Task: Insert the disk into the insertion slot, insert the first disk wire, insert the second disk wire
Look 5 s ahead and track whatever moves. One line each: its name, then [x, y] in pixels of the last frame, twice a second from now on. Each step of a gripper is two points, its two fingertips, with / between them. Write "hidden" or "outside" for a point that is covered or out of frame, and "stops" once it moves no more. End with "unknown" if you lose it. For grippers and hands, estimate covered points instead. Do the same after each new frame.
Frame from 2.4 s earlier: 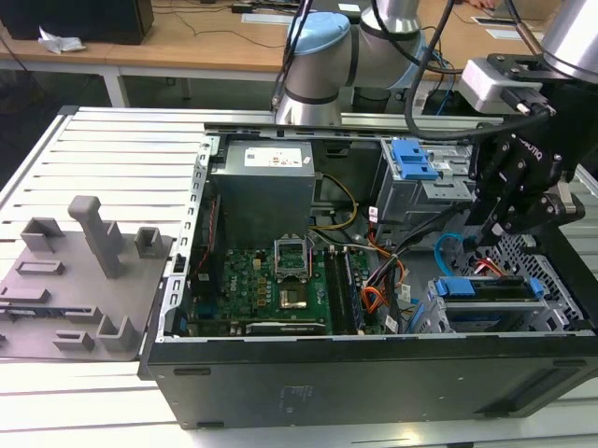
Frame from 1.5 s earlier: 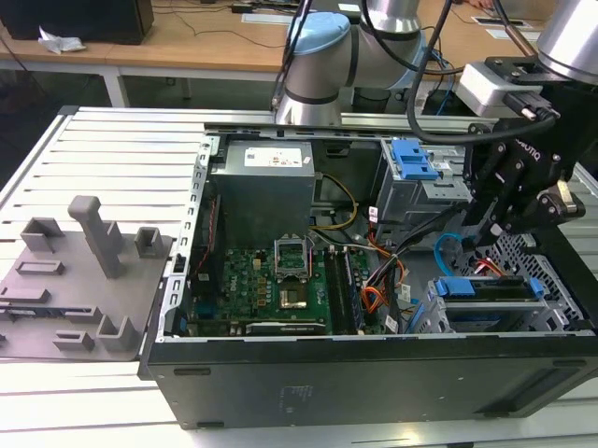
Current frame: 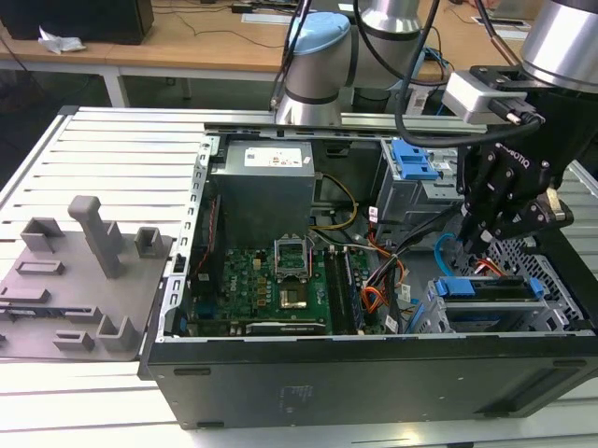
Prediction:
gripper: [467, 231]/[481, 247] [472, 238]/[475, 242] [472, 239]/[476, 243] [479, 250]/[482, 255] [484, 255]/[488, 259] [484, 255]/[488, 259] [483, 254]/[487, 259] [482, 254]/[485, 259] [481, 253]/[483, 258] [481, 253]/[483, 258] [486, 253]/[489, 258]

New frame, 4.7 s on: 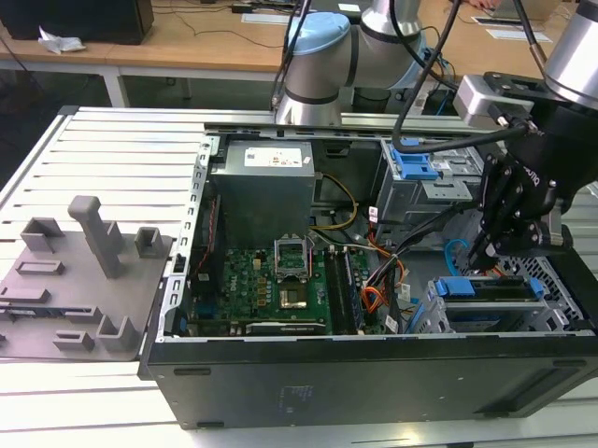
blue SATA cable: [452, 255] [454, 255] [455, 255] [456, 256] [458, 256] [460, 256] stops
gripper: [483, 253]/[485, 258] [488, 253]/[490, 258] [488, 255]/[490, 260] [488, 257]/[490, 262] [492, 257]/[494, 262] [496, 258]/[498, 263] [498, 263]/[501, 267] [500, 267]/[502, 271] stops

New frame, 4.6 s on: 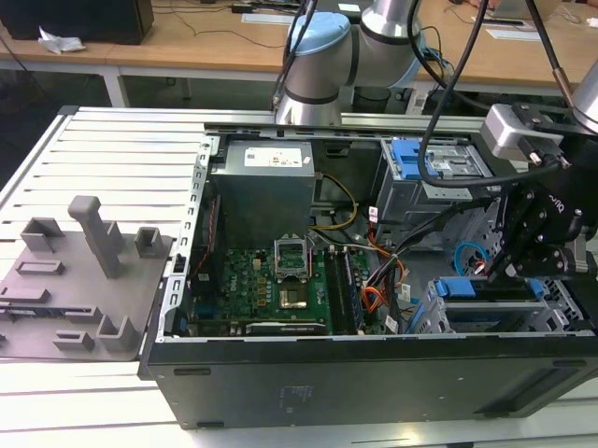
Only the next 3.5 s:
gripper: [501, 271]/[504, 275] [501, 271]/[503, 276] [500, 268]/[505, 279] [503, 264]/[508, 274] [504, 264]/[506, 269] [500, 269]/[500, 270] [499, 270]/[499, 271] [508, 259]/[508, 259]

